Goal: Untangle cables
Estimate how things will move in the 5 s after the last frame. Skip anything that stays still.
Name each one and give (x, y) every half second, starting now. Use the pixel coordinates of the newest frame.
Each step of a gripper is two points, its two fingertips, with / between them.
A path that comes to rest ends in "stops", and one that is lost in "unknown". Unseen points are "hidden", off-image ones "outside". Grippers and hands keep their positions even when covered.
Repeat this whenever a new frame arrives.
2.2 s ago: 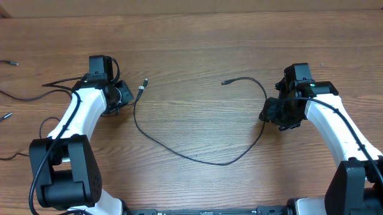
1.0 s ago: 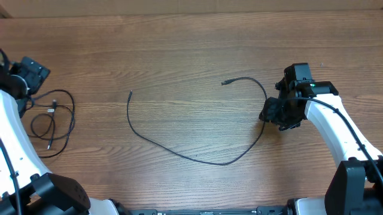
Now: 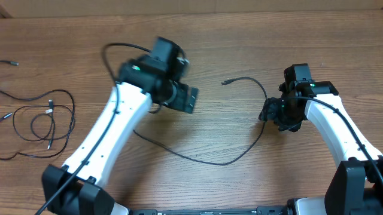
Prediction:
plain black cable: (205, 130) (205, 130) (205, 130) (205, 130) (205, 130) (204, 128) (202, 125) (187, 112) (154, 84) (86, 95) (52, 112)
robot's left gripper: (166, 98)/(195, 104) (204, 111)/(224, 132) (218, 114)/(235, 139) (228, 134)/(239, 161) (234, 137)/(239, 165) (235, 147)/(235, 153) (228, 143)/(228, 143) (212, 117)/(212, 117) (160, 58)/(160, 58) (50, 67)/(51, 67) outside
robot's right gripper: (261, 118)/(279, 124) (263, 117)/(280, 125) (295, 115)/(315, 137) stops

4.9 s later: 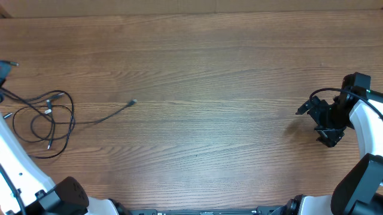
plain black cable: (53, 110) (49, 115) (53, 101) stops
robot's left gripper: outside outside/(7, 63) (8, 90)/(31, 58) (56, 72)/(87, 52) (113, 98)/(144, 91) (114, 126)/(145, 120) (115, 139)/(145, 133) (101, 137)/(135, 133) stops
robot's right gripper: (298, 115)/(317, 138) (298, 115)/(318, 138) (298, 115)/(318, 138) (282, 107)/(302, 127) (236, 114)/(261, 118) (241, 116)/(269, 118) (255, 111)/(286, 113) (272, 123)/(304, 124) stops

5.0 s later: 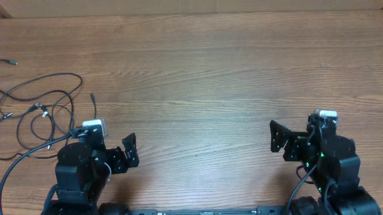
robot's left gripper: (100, 140)/(134, 135) (100, 140)/(134, 135) (100, 140)/(134, 135) (100, 140)/(134, 136) (100, 140)/(134, 136) (100, 140)/(134, 136) (100, 140)/(134, 136) (100, 141)/(134, 136) (107, 135)/(138, 134) (108, 121)/(141, 126) (108, 121)/(142, 125)
robot's right gripper: (274, 123)/(306, 125) (278, 120)/(310, 120) (284, 115)/(316, 112) (290, 114)/(325, 112) (272, 121)/(305, 118) stops

